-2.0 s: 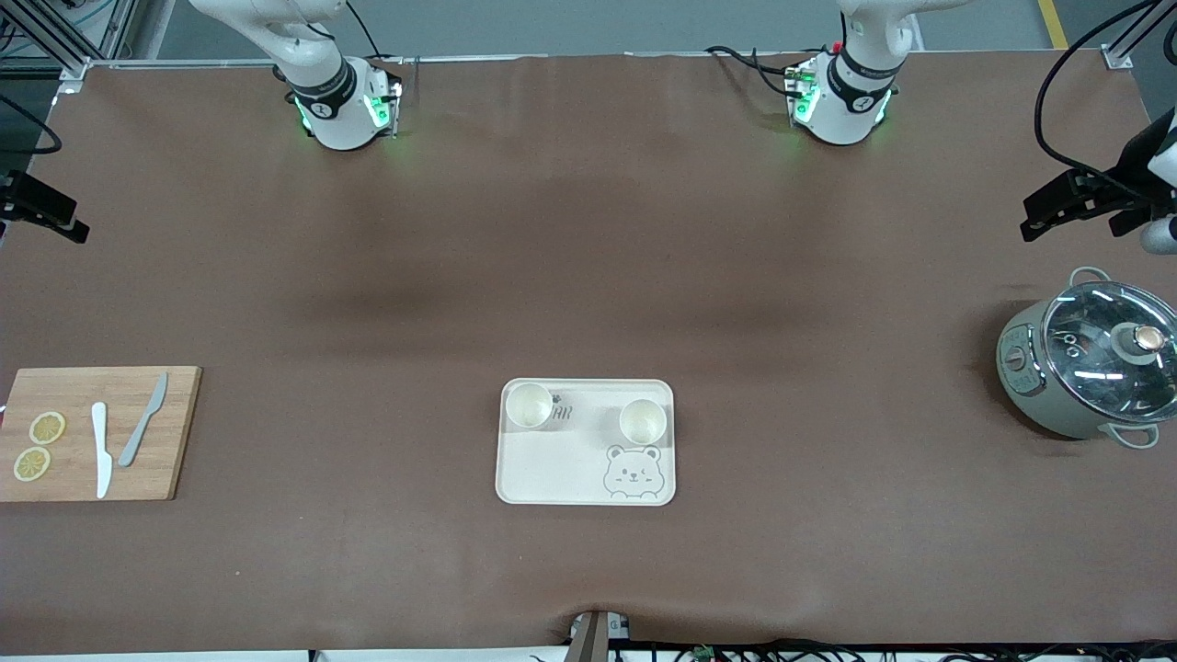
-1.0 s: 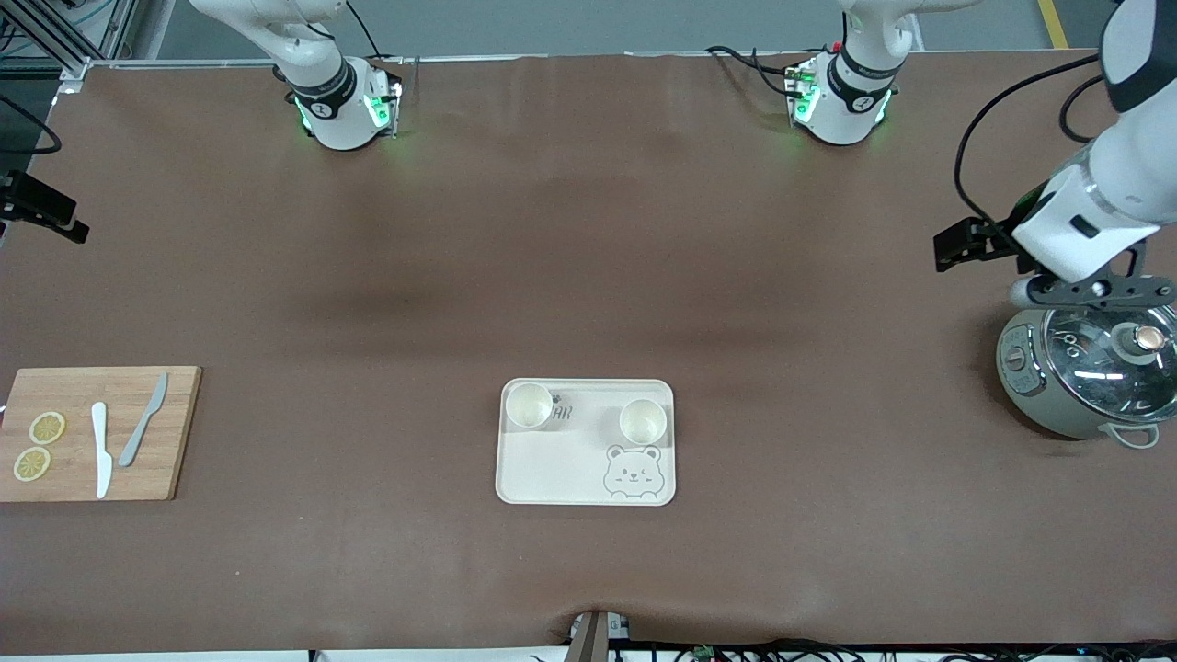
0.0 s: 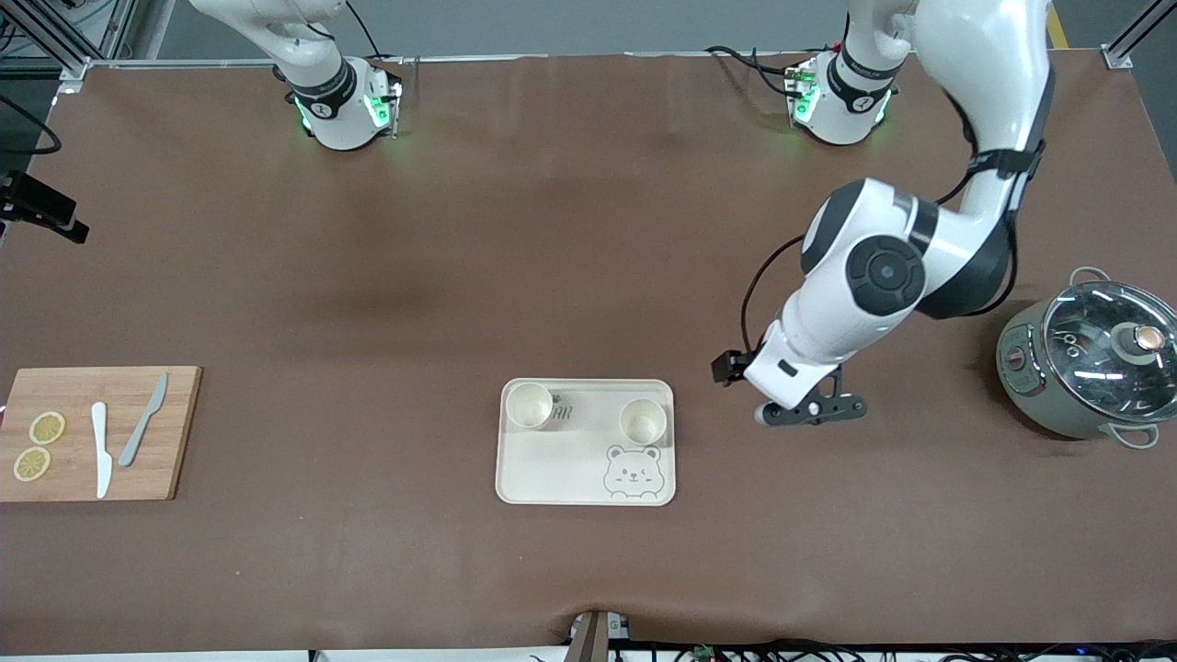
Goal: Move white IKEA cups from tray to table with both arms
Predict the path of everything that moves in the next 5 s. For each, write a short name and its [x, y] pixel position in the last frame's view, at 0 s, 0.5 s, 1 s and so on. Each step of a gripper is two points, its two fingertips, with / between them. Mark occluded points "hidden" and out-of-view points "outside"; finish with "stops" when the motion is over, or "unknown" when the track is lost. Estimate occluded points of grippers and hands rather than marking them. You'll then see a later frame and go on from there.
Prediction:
white cup: [642, 421] [642, 421] [642, 421] [644, 423] [648, 429] [682, 433] [780, 428] [851, 419] [861, 410] [872, 400] [874, 399]
robot's left gripper: [726, 380]/[785, 375] [672, 417]/[726, 412] [653, 425]/[700, 420] [654, 427]/[680, 424] [662, 428]/[663, 428] [685, 440]/[687, 440] [804, 429]/[806, 429] [887, 421]/[889, 421] [887, 404]/[889, 404] [881, 406]/[908, 401] [908, 415]/[961, 406]
robot's right gripper: [4, 233]/[82, 236] [4, 234]/[82, 236] [4, 234]/[82, 236] [6, 236]/[83, 238] [13, 240]/[89, 241] [35, 254]/[107, 254] [82, 283]/[147, 283] [99, 295]/[160, 298] [114, 302]/[176, 311] [210, 316]/[270, 328] [317, 388]/[365, 403]

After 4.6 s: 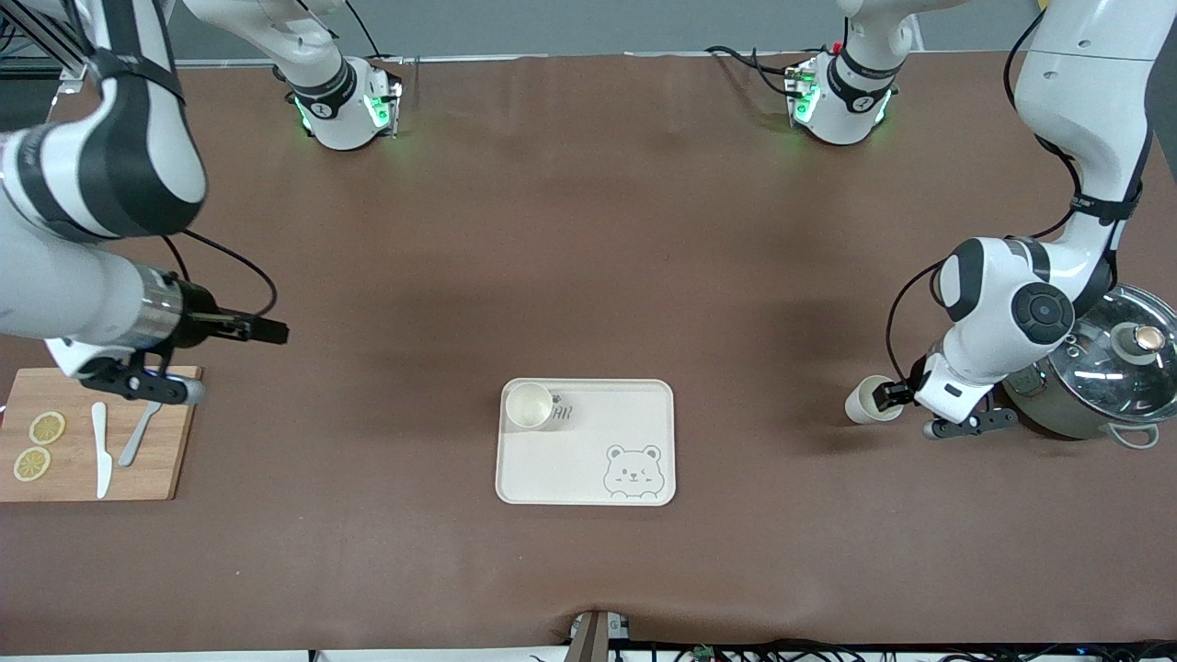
white cup: [530, 405] [530, 405] [530, 405] [530, 405] [530, 405] [525, 408] [520, 412] [411, 395] [301, 378] [249, 345] [257, 335]
robot's left gripper: [882, 407]/[914, 402] [915, 416]/[968, 406] [982, 413]/[1042, 404] [1047, 376]/[1117, 368] [1091, 342]/[1171, 331] [1109, 305]/outside [1090, 275]/[1175, 265] [1073, 210]/[1164, 201] [1045, 198]/[1128, 193] [1025, 219]/[1106, 217] [1016, 221]/[1096, 219]
robot's right gripper: [224, 325]/[283, 335] [331, 393]/[378, 408] [444, 395]/[489, 412] [472, 385]/[517, 403] [491, 391]/[524, 405] [509, 395]/[515, 398] [504, 403]/[506, 404] [423, 402]/[424, 402] [282, 380]/[283, 380] [218, 343]/[219, 343] [234, 336]/[235, 336]

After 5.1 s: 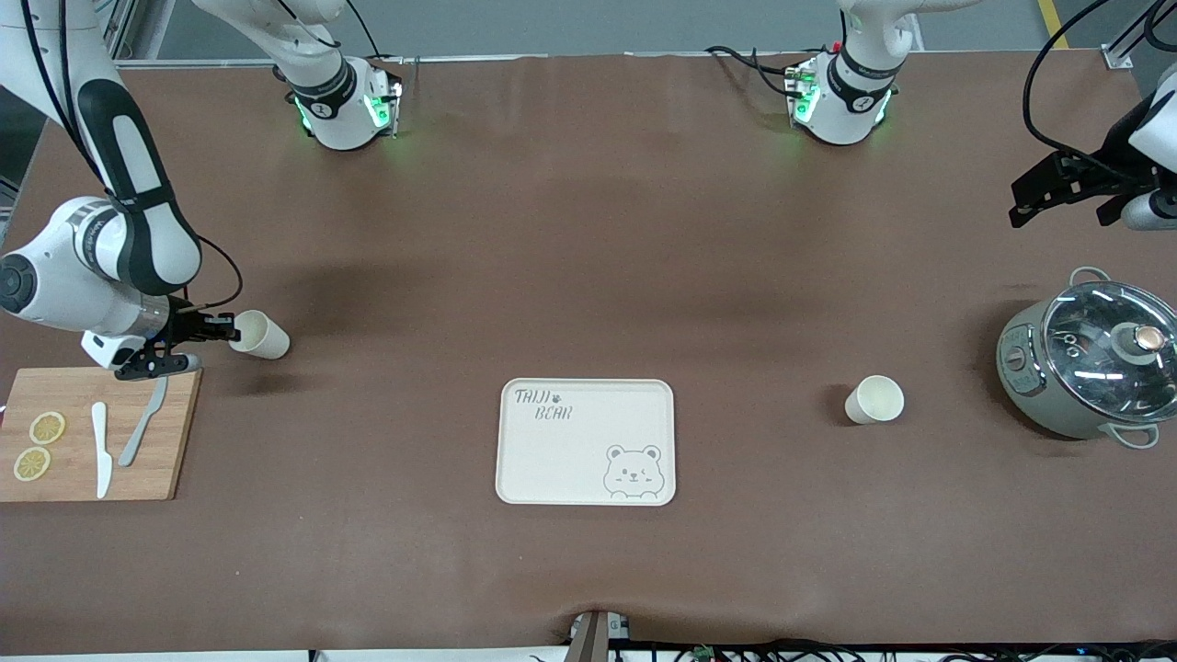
robot's left gripper: [1016, 221]/[1096, 219] [1016, 222]/[1095, 219] [1019, 222]/[1099, 219] [1024, 220]/[1104, 217] [1030, 212]/[1112, 208] [1030, 205]/[1112, 201] stops
robot's right gripper: [235, 335]/[235, 335] [229, 327]/[252, 322] [171, 346]/[216, 332] [82, 361]/[141, 352] [45, 278]/[110, 288] [37, 223]/[115, 231] [14, 228]/[94, 229] stops

